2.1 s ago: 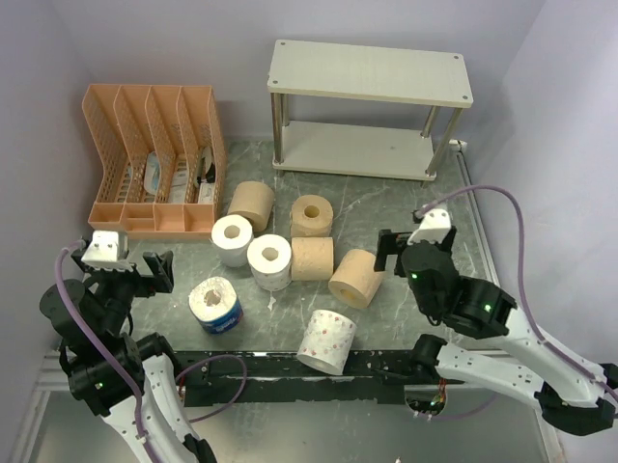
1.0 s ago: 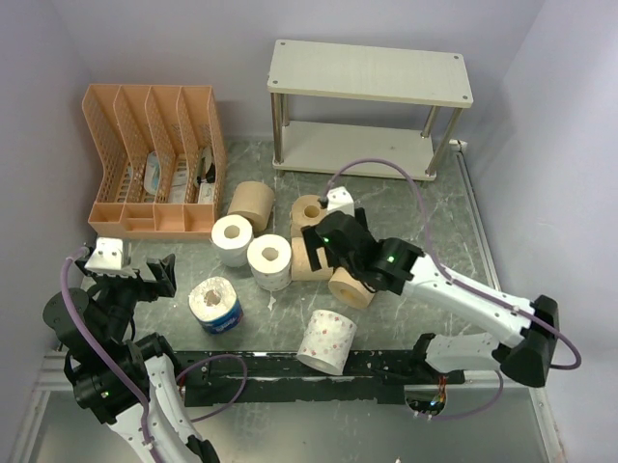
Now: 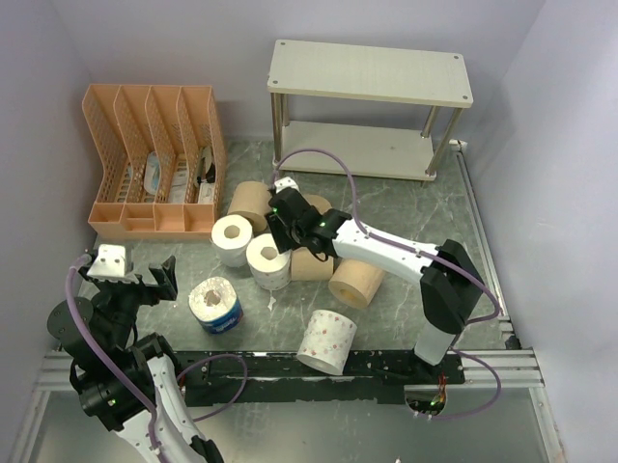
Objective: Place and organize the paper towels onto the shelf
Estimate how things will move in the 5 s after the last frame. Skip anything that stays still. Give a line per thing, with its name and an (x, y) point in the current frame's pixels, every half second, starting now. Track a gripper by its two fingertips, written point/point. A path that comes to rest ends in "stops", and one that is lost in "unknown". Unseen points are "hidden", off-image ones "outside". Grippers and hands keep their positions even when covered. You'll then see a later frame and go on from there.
white dotted paper roll: (269, 261) (265, 264) (263, 267) (263, 268) (263, 267) (263, 266) (283, 233) (324, 184) (403, 162) (412, 158) (411, 139)
robot's left gripper: (129, 253)/(172, 255) (128, 253)/(172, 255) (128, 253)/(172, 255) (129, 253)/(172, 256) (129, 253)/(173, 256) (129, 253)/(173, 256) (131, 253)/(175, 257) (132, 254)/(177, 259) (139, 253)/(183, 261) stops
robot's right gripper: (279, 242)/(296, 234) (273, 242)/(287, 236) (269, 246)/(288, 238) (267, 250)/(284, 244) (267, 250)/(282, 244) (273, 248)/(276, 247) (283, 231)/(285, 231) (347, 184)/(349, 185) (422, 166)/(422, 168) (422, 154)/(422, 156) (425, 138)/(425, 139)

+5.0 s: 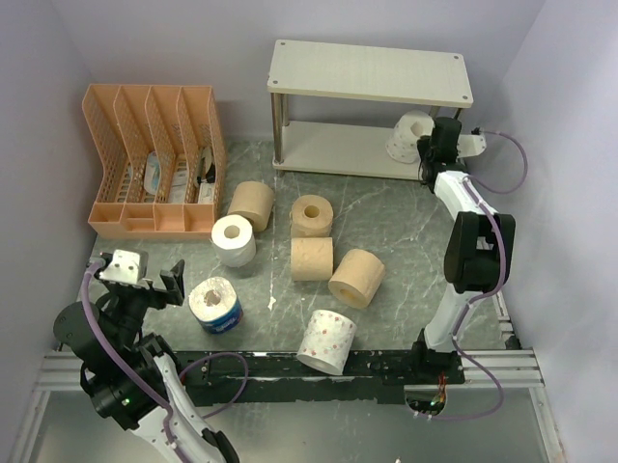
white floral paper roll: (326, 342) (326, 342) (326, 342) (326, 342) (326, 342) (326, 342) (326, 342) (326, 342) (325, 335) (323, 327) (331, 244)
robot's left gripper: (139, 251)/(182, 259) (136, 252)/(178, 257) (136, 251)/(179, 257) (145, 249)/(184, 258) (148, 249)/(187, 260) (151, 252)/(190, 265) (152, 254)/(192, 267) stops
robot's right gripper: (425, 140)/(425, 142) (427, 133)/(432, 147) (414, 141)/(431, 166) (286, 206)/(317, 204) (285, 289)/(316, 271) (320, 324)/(350, 304) (315, 311)/(344, 298) (319, 312)/(343, 303) (323, 321)/(335, 316) (327, 304)/(328, 303) (334, 219)/(336, 218)

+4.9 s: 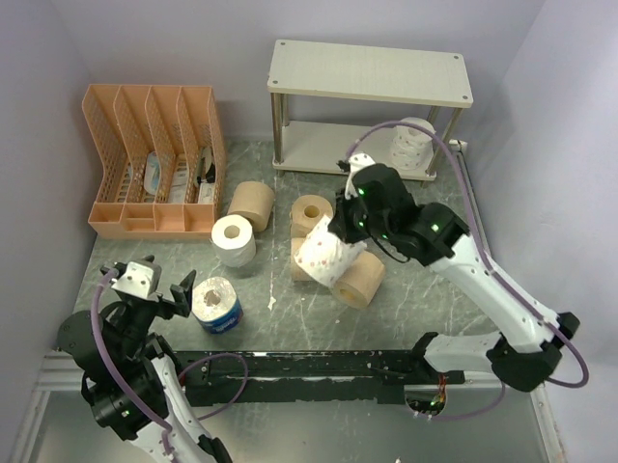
white floral paper roll: (329, 251) (347, 199) (367, 150) (377, 142) stops
robot's right gripper: (333, 226)/(335, 225) (341, 167)/(342, 166) (350, 145)/(352, 144) (365, 133)/(367, 132) (361, 134)/(362, 133) (349, 140)/(381, 131) (333, 178)/(373, 171) (312, 272)/(347, 253) (341, 298)/(373, 279) (349, 298)/(378, 285) (362, 285)/(365, 284)

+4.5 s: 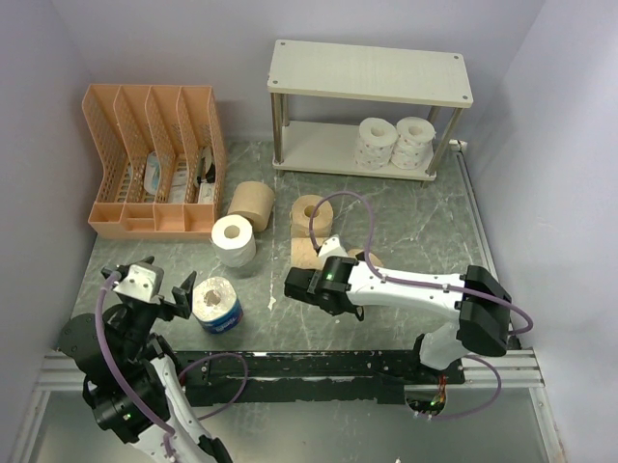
brown paper roll: (356, 278) (350, 270) (345, 257) (359, 188) (399, 80) (424, 54) (445, 43) (457, 37) (457, 52) (456, 57) (456, 60)
brown paper roll: (312, 258) (307, 258) (301, 260) stops
robot's left gripper: (154, 257)/(195, 271) (155, 259)/(196, 274) (153, 260)/(194, 273) (153, 259)/(194, 273) (153, 259)/(194, 273) (153, 257)/(193, 270) (152, 255)/(192, 268) (152, 255)/(192, 268) (152, 255)/(192, 268) (152, 255)/(192, 268) (151, 248)/(188, 260)
robot's right gripper: (349, 298)/(377, 285) (362, 285)/(365, 284) (353, 259)/(355, 259) (351, 228)/(353, 228) (415, 80)/(416, 82) (429, 66)/(429, 67) (438, 58)/(437, 60) (459, 51)/(458, 52) (456, 61)/(453, 66) (470, 21)/(452, 57) (352, 150)/(374, 165)

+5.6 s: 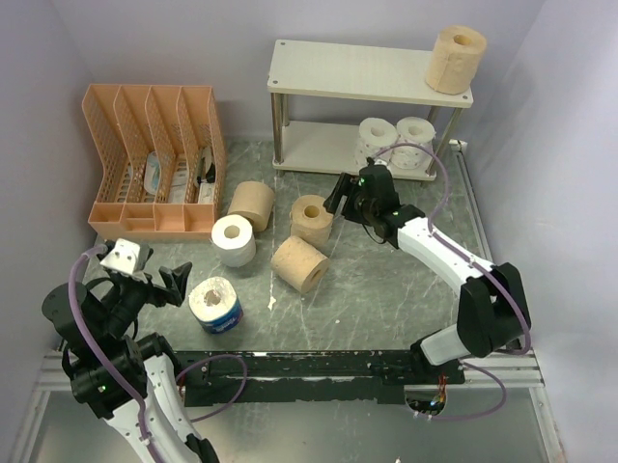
brown paper roll: (312, 220) (312, 220) (311, 220) (314, 205) (321, 171) (336, 128) (384, 48) (394, 64) (404, 62) stops
robot's right gripper: (325, 204)/(348, 211) (323, 215)/(340, 221) (321, 213)/(337, 219) (322, 213)/(323, 213) (324, 208)/(324, 209) (359, 120)/(360, 121) (406, 55)/(407, 57) (417, 65)/(418, 66) (435, 60)/(436, 62) (430, 41)/(434, 54) (407, 43)/(424, 72)

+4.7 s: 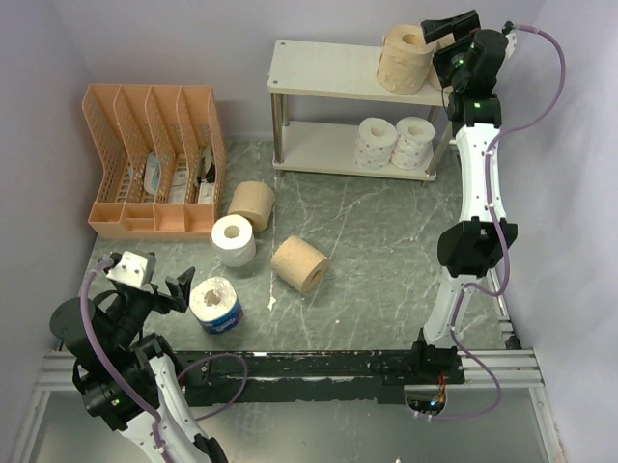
brown paper roll: (299, 264) (299, 264) (299, 264) (299, 264) (299, 264) (299, 264) (298, 263) (293, 244) (295, 165) (343, 92) (378, 54)
robot's right gripper: (425, 24)/(436, 56) (375, 110)/(395, 130) (335, 248)/(356, 262) (295, 263)/(319, 273) (297, 257)/(321, 267) (299, 263)/(318, 271) (304, 266)/(306, 267) (292, 261)/(295, 261) (304, 170)/(309, 168) (321, 100)/(323, 95) (368, 74)/(370, 70)

